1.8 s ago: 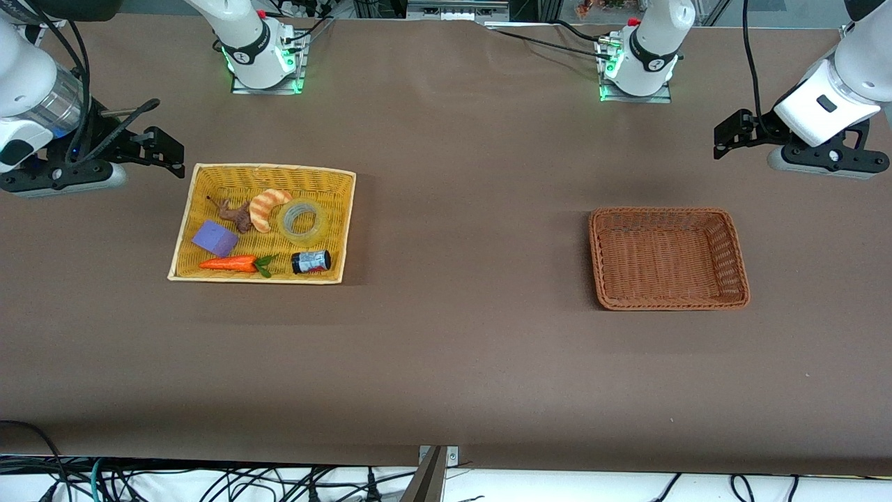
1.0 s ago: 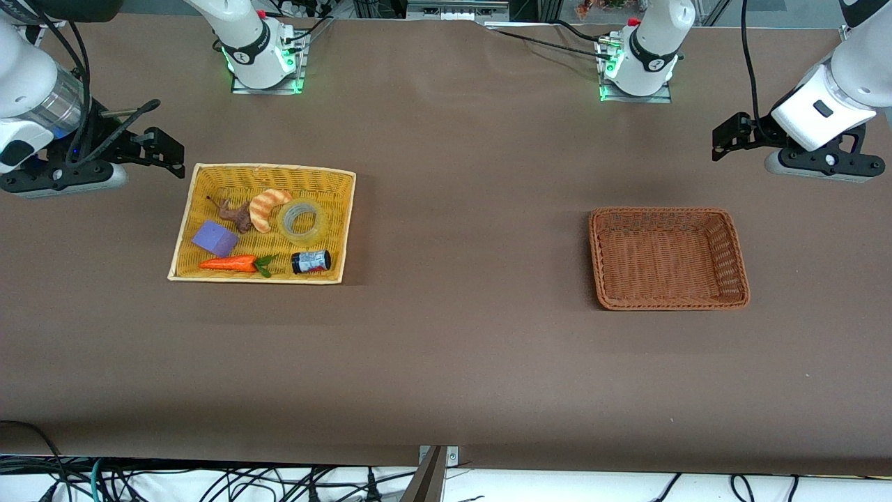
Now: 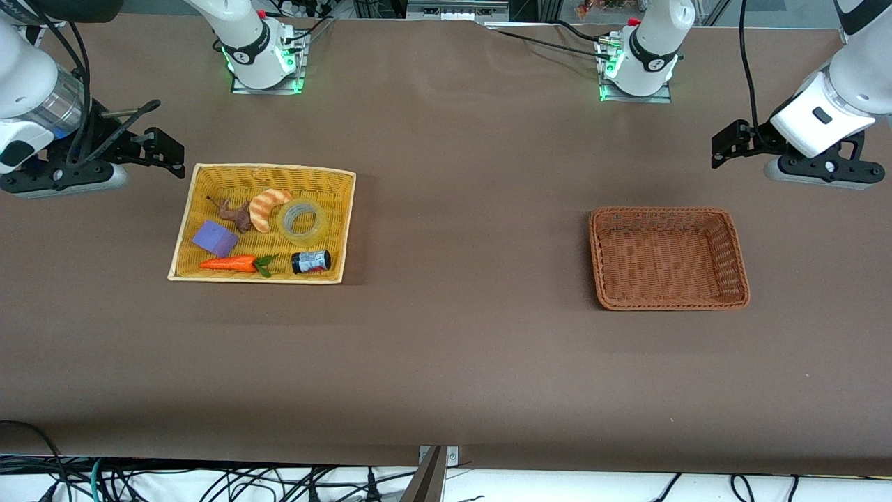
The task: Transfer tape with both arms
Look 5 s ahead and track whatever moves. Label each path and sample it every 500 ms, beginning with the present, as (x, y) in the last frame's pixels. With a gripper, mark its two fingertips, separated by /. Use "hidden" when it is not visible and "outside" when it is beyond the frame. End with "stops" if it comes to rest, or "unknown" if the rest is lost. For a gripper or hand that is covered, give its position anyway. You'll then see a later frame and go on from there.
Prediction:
robot's right gripper: (125, 182)/(181, 174) (125, 182)/(181, 174) (125, 182)/(181, 175) (125, 182)/(181, 175) (125, 182)/(181, 175) (128, 184)/(183, 177) (157, 188)/(209, 180) (220, 196)/(265, 191) (249, 201)/(288, 197) (263, 212)/(299, 208) (271, 220)/(299, 217)

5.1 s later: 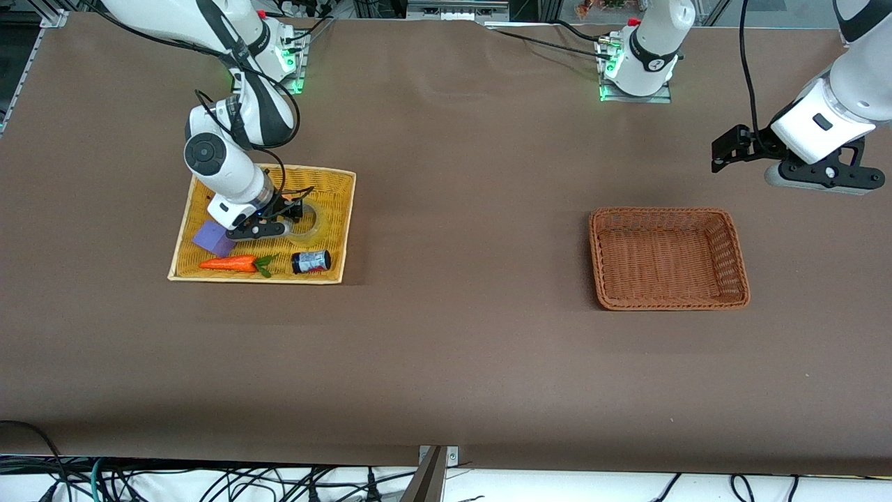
yellow tape roll: (301, 220) (304, 232) (351, 230) (449, 219) (498, 222) (500, 228) stops
robot's left gripper: (715, 167)/(769, 174) (715, 167)/(768, 173) (713, 167)/(767, 173) (712, 167)/(766, 173) (712, 166)/(766, 173) (713, 166)/(767, 173) (708, 165)/(763, 173) (690, 163)/(743, 173) (642, 167)/(690, 181) (540, 189)/(584, 203) (496, 207)/(531, 223)
robot's right gripper: (277, 221)/(296, 219) (280, 230)/(288, 229) (304, 235)/(314, 234) (425, 215)/(435, 215) (479, 216)/(487, 218) (478, 221)/(487, 223) (464, 223)/(492, 229) (380, 249)/(423, 254) (284, 246)/(333, 244) (188, 214)/(239, 208) (172, 193)/(224, 185)

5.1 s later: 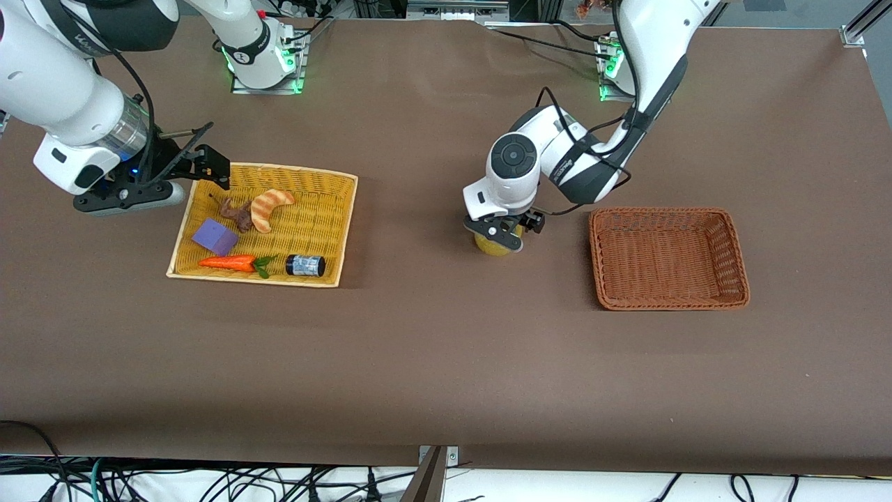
yellow tape roll: (498, 230) (498, 230) (500, 230) (509, 229) (563, 231) (636, 233) (641, 249) stops
robot's left gripper: (493, 210)/(527, 226) (491, 219)/(523, 236) (498, 226)/(525, 241) (516, 237)/(523, 241) (575, 219)/(583, 222) (653, 243)/(661, 248) (653, 257)/(664, 266) (646, 248)/(680, 277) (697, 208)/(751, 233) (710, 200)/(764, 211) (711, 183)/(765, 193)
robot's right gripper: (174, 194)/(225, 186) (173, 204)/(224, 196) (168, 204)/(220, 197) (165, 205)/(218, 198) (146, 199)/(200, 192) (145, 198)/(199, 191) (144, 197)/(198, 191) (133, 195)/(188, 189) (132, 195)/(188, 188) (127, 193)/(182, 186) (123, 193)/(178, 185)

